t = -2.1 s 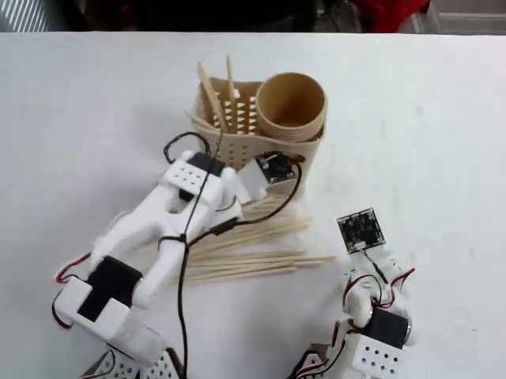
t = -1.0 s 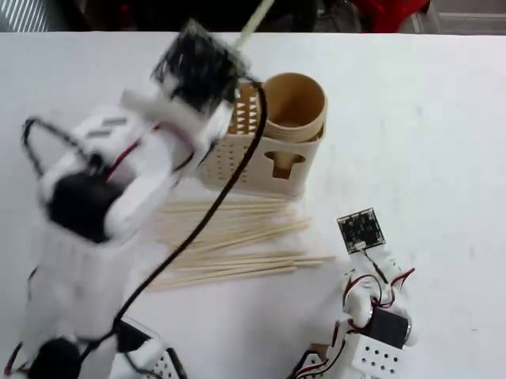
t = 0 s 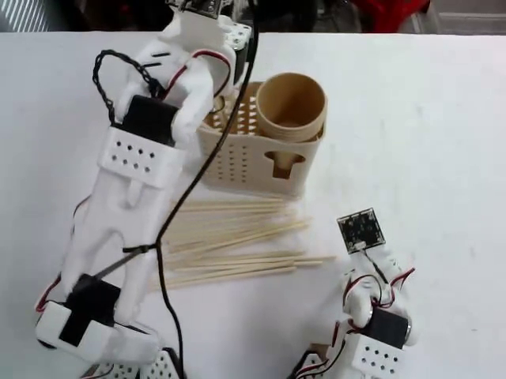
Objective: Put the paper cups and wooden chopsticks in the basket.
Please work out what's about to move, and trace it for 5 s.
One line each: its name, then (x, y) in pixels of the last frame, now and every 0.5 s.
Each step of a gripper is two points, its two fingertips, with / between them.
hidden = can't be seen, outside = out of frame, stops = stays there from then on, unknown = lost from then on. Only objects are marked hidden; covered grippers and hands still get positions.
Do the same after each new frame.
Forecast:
wooden chopstick: (237, 241) (237, 241) (237, 241) (237, 241) (237, 241) (238, 240) (239, 236) (241, 220) (217, 122) (203, 63) (212, 72)
left gripper: (206, 47)/(234, 54) (148, 51)/(178, 54) (85, 115)/(117, 116) (83, 160)/(111, 158) (84, 169)/(110, 166) stops
right gripper: (348, 275)/(365, 268) (348, 275)/(365, 268) (347, 275)/(364, 268) (316, 263)/(330, 248) (258, 258)/(265, 239) (218, 252)/(219, 235) (221, 241)/(222, 234) (228, 221)/(231, 215) (219, 130)/(225, 126) (185, 33)/(193, 31) (199, 45)/(211, 40)

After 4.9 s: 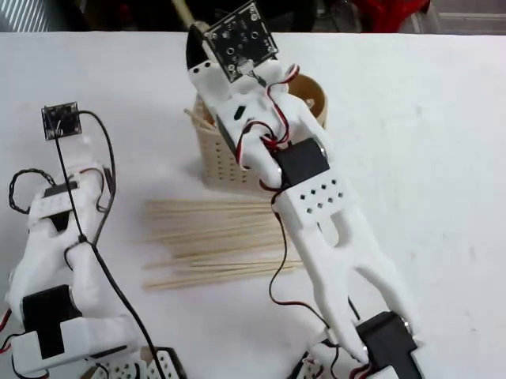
wooden chopstick: (210, 63) (223, 109) stops
wooden chopstick: (220, 274) (220, 274) (220, 274) (220, 274) (220, 274) (220, 274) (220, 274) (219, 273) (219, 253) (229, 114) (187, 51)
left gripper: (82, 171)/(108, 167) (82, 171)/(108, 167) (82, 156)/(109, 160) (171, 210)/(180, 228) (207, 253)/(209, 273) (212, 266)/(213, 284) (215, 269)/(217, 281) (216, 270)/(217, 277) (217, 250)/(218, 257) (218, 120)/(223, 126) (183, 19)/(191, 19)
right gripper: (192, 27)/(202, 24) (225, 118)/(250, 103) (318, 225)/(340, 215) (335, 256)/(354, 248) (342, 264)/(361, 256) stops

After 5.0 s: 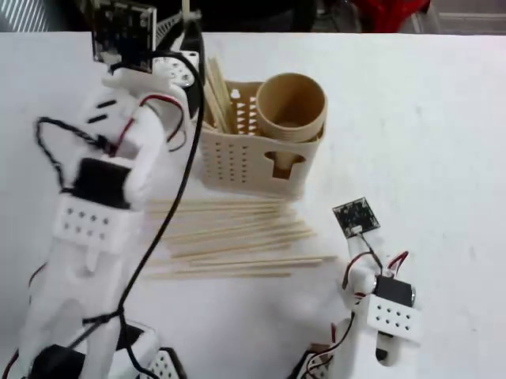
wooden chopstick: (187, 51) (202, 63) (207, 86) (211, 108) (212, 113) stops
wooden chopstick: (217, 276) (217, 276) (217, 276) (217, 276) (217, 276) (217, 276) (217, 273) (218, 270) (221, 253) (230, 223) (231, 223)
wooden chopstick: (248, 266) (248, 266) (248, 266) (248, 266) (248, 266) (248, 266) (248, 266) (248, 265) (250, 250) (252, 231) (245, 230)
wooden chopstick: (263, 261) (263, 261) (263, 261) (263, 261) (263, 261) (263, 261) (263, 261) (263, 261) (265, 248) (271, 240) (272, 242)
wooden chopstick: (216, 256) (216, 256) (216, 256) (216, 256) (216, 256) (216, 256) (216, 257) (217, 263) (220, 251) (224, 245) (225, 260)
left gripper: (183, 19)/(191, 19) (198, 55)/(206, 56) (147, 89)/(162, 88) (96, 123)/(119, 120) (83, 142)/(109, 137) (81, 156)/(109, 150) (79, 164)/(108, 158) stops
right gripper: (342, 264)/(361, 256) (342, 264)/(361, 256) (342, 262)/(363, 254) (343, 261)/(364, 253) (304, 266)/(318, 253) (254, 274)/(260, 253) (226, 275)/(226, 255) (227, 270)/(228, 260) (232, 255)/(234, 247) (239, 231)/(242, 224) (237, 231)/(241, 224)

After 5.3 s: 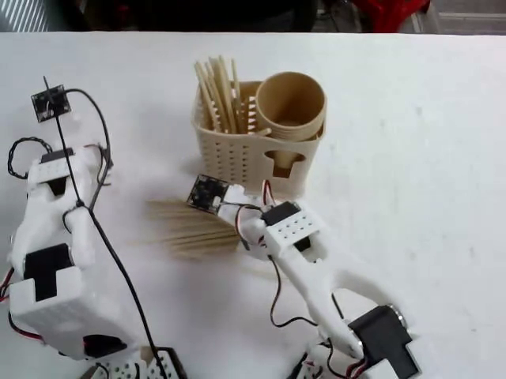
wooden chopstick: (229, 227) (219, 173) (208, 118) (198, 63) (205, 107) (210, 134) stops
wooden chopstick: (225, 272) (225, 272) (225, 272) (225, 272) (225, 272) (225, 272) (225, 272) (225, 272) (225, 272) (228, 264) (232, 227)
left gripper: (82, 163)/(111, 158) (82, 163)/(111, 158) (83, 163)/(111, 158) (83, 163)/(111, 158) (83, 163)/(111, 158) (92, 159)/(120, 158) (146, 183)/(165, 198) (216, 242)/(217, 270) (228, 261)/(227, 278) (234, 260)/(233, 268) (235, 223)/(236, 230)
right gripper: (235, 235)/(238, 227) (217, 169)/(222, 163) (199, 103)/(205, 99) (181, 38)/(189, 35) (197, 67)/(216, 61) (248, 140)/(273, 132) (317, 236)/(340, 225) (326, 253)/(348, 244) stops

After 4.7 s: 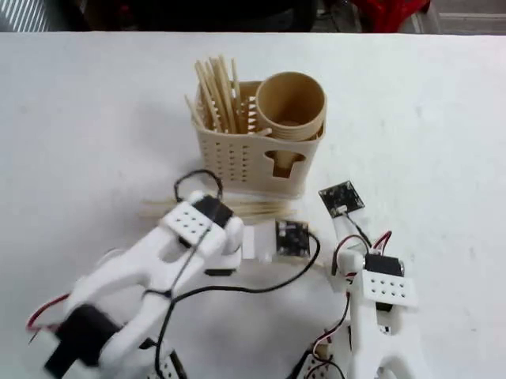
wooden chopstick: (210, 136) (210, 136) hidden hidden hidden (210, 130) (212, 126) (215, 122) stops
wooden chopstick: (229, 259) (233, 205) (192, 65) (222, 51) (230, 80) (239, 108) (244, 108) (249, 109) (253, 109) stops
left gripper: (236, 256)/(236, 263) (234, 201)/(236, 208) (197, 37)/(206, 39) (219, 35)/(227, 36) (172, 46)/(192, 43) (125, 57)/(157, 51) (109, 95)/(141, 88) (92, 134)/(124, 126) (79, 164)/(111, 156) stops
right gripper: (326, 254)/(348, 245) (324, 255)/(346, 246) (324, 255)/(346, 246) (324, 255)/(346, 246) (324, 255)/(346, 246) (324, 255)/(346, 246) (287, 248)/(305, 234) (250, 241)/(263, 222) (221, 234)/(230, 212) (221, 229)/(231, 209) (221, 224)/(233, 205)

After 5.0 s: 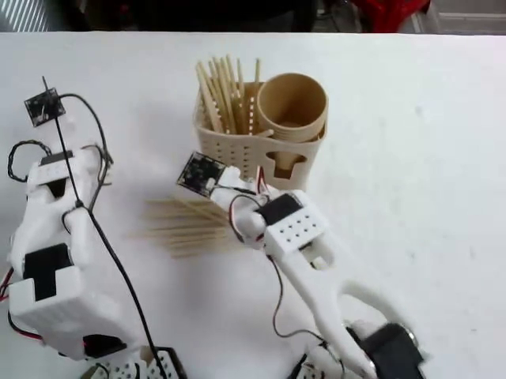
wooden chopstick: (240, 230) (239, 230) (238, 229) (242, 213) (244, 140) (204, 75) hidden hidden (217, 112) stops
wooden chopstick: (269, 243) (266, 242) (265, 241) (259, 224) (233, 200) (225, 195) (225, 195) (225, 195) (225, 195) (225, 202) (225, 208)
right gripper: (221, 224)/(233, 205) (225, 227)/(233, 214) (228, 227)/(233, 220) (232, 212)/(237, 205) (220, 112)/(227, 108) (183, 47)/(192, 43) (182, 51)/(208, 41) (196, 118)/(225, 101) (202, 226)/(210, 201) (213, 226)/(220, 206) (224, 226)/(230, 211)

